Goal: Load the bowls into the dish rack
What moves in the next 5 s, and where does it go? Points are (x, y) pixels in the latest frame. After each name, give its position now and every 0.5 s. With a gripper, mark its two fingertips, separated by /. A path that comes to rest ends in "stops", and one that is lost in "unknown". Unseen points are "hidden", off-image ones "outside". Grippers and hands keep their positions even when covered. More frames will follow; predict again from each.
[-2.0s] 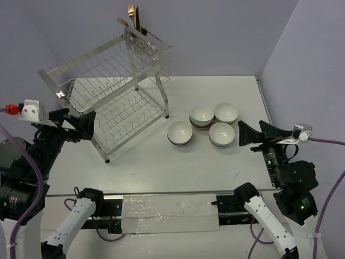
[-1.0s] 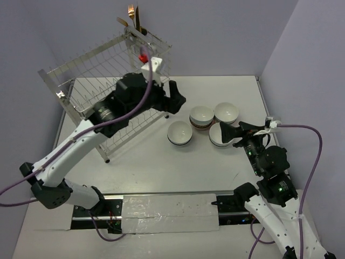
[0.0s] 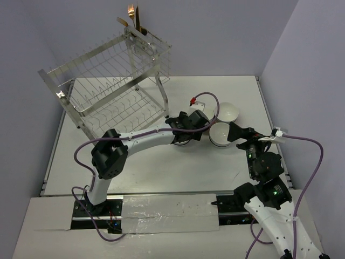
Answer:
white bowl: (180, 133) (180, 133) (180, 133) (180, 133) (180, 133) (178, 132) (166, 125) (152, 121) (142, 110) (141, 108) (141, 106)
robot's left gripper: (184, 128)/(197, 132) (187, 132)/(196, 134) (188, 133)/(194, 135) (189, 137)/(192, 138) (191, 136)/(191, 137) (191, 136)/(191, 136) (187, 116)/(188, 116) (160, 125)/(161, 125) (150, 111)/(151, 111) (149, 110)/(150, 110) (150, 108)/(150, 108)
robot's right gripper: (231, 122)/(247, 127) (231, 122)/(247, 127) (231, 122)/(247, 128) (230, 122)/(247, 128) (230, 122)/(247, 128) (231, 122)/(247, 128) (231, 123)/(247, 128) (229, 123)/(245, 128) (224, 125)/(240, 127) (222, 126)/(238, 127) (220, 127)/(235, 126)

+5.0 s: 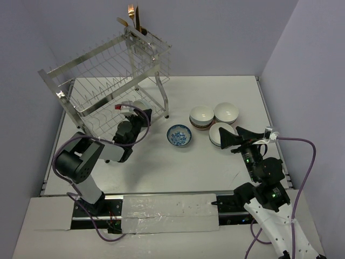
white bowl: (141, 107) (139, 102) (138, 97) (138, 91) (139, 89) (138, 87) (137, 87) stops
robot's left gripper: (150, 109)/(150, 109) (148, 103)/(148, 103) (146, 98)/(146, 98) (143, 91)/(144, 91) (144, 86)/(144, 86) (142, 85)/(143, 85) (142, 84)/(142, 84) (139, 85)/(139, 85) (137, 86)/(137, 86) (135, 87)/(135, 87) (137, 84)/(137, 84)
robot's right gripper: (220, 127)/(236, 126) (217, 129)/(233, 126) (214, 131)/(230, 127) (211, 132)/(226, 127) (207, 134)/(221, 128) (204, 135)/(219, 127) (203, 136)/(217, 128) (202, 137)/(216, 128) stops

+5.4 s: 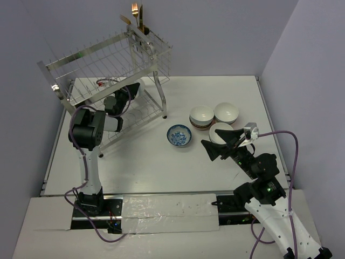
white bowl: (136, 88) (136, 88) (136, 88) (135, 88) (133, 88) (130, 89) (129, 90) stops
robot's left gripper: (139, 83)/(139, 83) (139, 82)/(139, 82) (139, 82)/(139, 82) (138, 84)/(138, 84) (136, 86)/(136, 86) (132, 90)/(133, 89) (131, 97)/(135, 92) (128, 97)/(136, 91) (125, 90)/(136, 85) (124, 98)/(137, 91) (129, 107)/(145, 102)

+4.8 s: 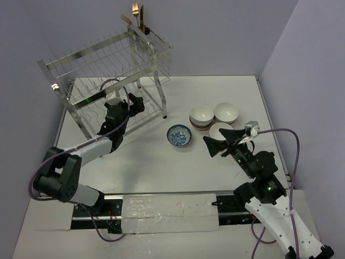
white bowl: (128, 90) (132, 95) (137, 100) (133, 96) (130, 94) stops
metal dish rack: (111, 87) (114, 94) (118, 99) (113, 92) (111, 89) stops
robot's left gripper: (126, 103)/(142, 97) (140, 120)/(158, 119) (134, 121)/(152, 121) (121, 116)/(139, 112) (125, 124)/(142, 119) (126, 129)/(143, 125) (146, 135)/(164, 136) (172, 128)/(189, 133) (184, 134)/(196, 141) (186, 140)/(193, 144) (188, 141)/(191, 143)
robot's right gripper: (203, 136)/(218, 128) (210, 131)/(226, 129) (209, 131)/(225, 129) (206, 132)/(222, 129) (205, 132)/(221, 129) (206, 133)/(221, 129) (206, 132)/(222, 128) (212, 130)/(229, 129) (219, 130)/(236, 131) (222, 129)/(239, 131) (223, 129)/(240, 131)

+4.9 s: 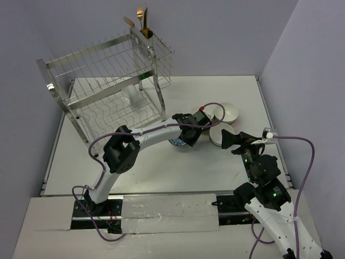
blue patterned bowl: (179, 135) (179, 135) (174, 133) (154, 123) (130, 111) (123, 111) (122, 110) (121, 104) (120, 98) (119, 95) (119, 95)
robot's left gripper: (187, 141)/(191, 143) (189, 140)/(189, 141) (186, 137)/(187, 137) (158, 126)/(158, 127) (133, 117)/(133, 117) (127, 106)/(128, 106) (128, 112)/(129, 112) (127, 104)/(127, 104) (126, 99)/(126, 99) stops
robot's right gripper: (223, 129)/(239, 131) (223, 129)/(240, 131) (223, 129)/(240, 131) (224, 130)/(240, 132) (220, 131)/(236, 131) (218, 134)/(233, 131) (216, 135)/(231, 131) (216, 135)/(230, 131) (214, 136)/(229, 131) (212, 136)/(226, 131) (211, 136)/(226, 131)

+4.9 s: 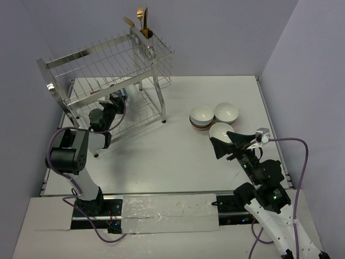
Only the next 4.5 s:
robot's left gripper: (125, 95)/(125, 95) (125, 99)/(126, 99) (125, 97)/(126, 97) (126, 99)/(126, 99) (124, 98)/(124, 98) (123, 97)/(123, 97) (120, 97)/(121, 97) (117, 99)/(119, 98) (111, 101)/(119, 97) (104, 102)/(115, 95)

